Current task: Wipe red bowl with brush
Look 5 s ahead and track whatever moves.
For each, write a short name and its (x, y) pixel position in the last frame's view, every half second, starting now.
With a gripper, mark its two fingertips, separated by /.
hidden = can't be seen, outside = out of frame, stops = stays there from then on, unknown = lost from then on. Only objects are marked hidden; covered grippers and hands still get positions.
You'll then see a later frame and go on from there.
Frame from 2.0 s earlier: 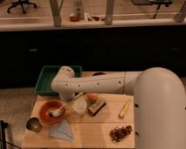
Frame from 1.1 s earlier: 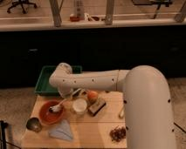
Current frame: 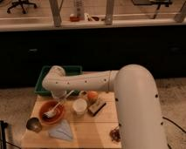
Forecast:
white dish brush: (57, 106) (63, 105) (64, 102) (62, 101) (60, 103) (60, 105) (65, 106) (66, 102) (61, 101) (58, 104) (60, 106)
robot's right gripper: (62, 104)/(61, 103) (69, 104)/(69, 103) (70, 101)/(69, 100) (67, 98)/(67, 97) (62, 100)/(62, 99) (63, 106)/(62, 106) (70, 106)/(69, 105) (70, 101)/(69, 100) (66, 99)/(65, 98) (62, 102)/(62, 102) (65, 105)/(65, 104)

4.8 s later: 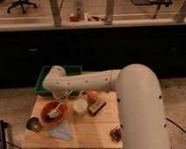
white dish brush: (59, 106) (62, 106) (65, 101) (61, 101) (60, 102) (63, 102) (65, 101) (61, 101) (58, 103) (64, 104) (64, 101)
robot's right gripper: (64, 104)/(63, 104) (67, 104)/(67, 103) (70, 100)/(70, 99) (66, 97)/(66, 97) (64, 102)/(64, 101) (68, 104)/(68, 103) (71, 100)/(70, 99) (65, 98)/(64, 97) (62, 102)/(62, 102) (69, 103)/(69, 102) (70, 98)/(70, 97)

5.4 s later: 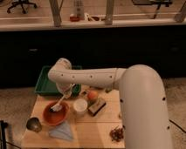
white dish brush: (62, 99) (63, 101) (63, 103) stops
robot's right gripper: (66, 98)/(66, 97) (65, 101)/(64, 101) (68, 102)/(67, 102) stops

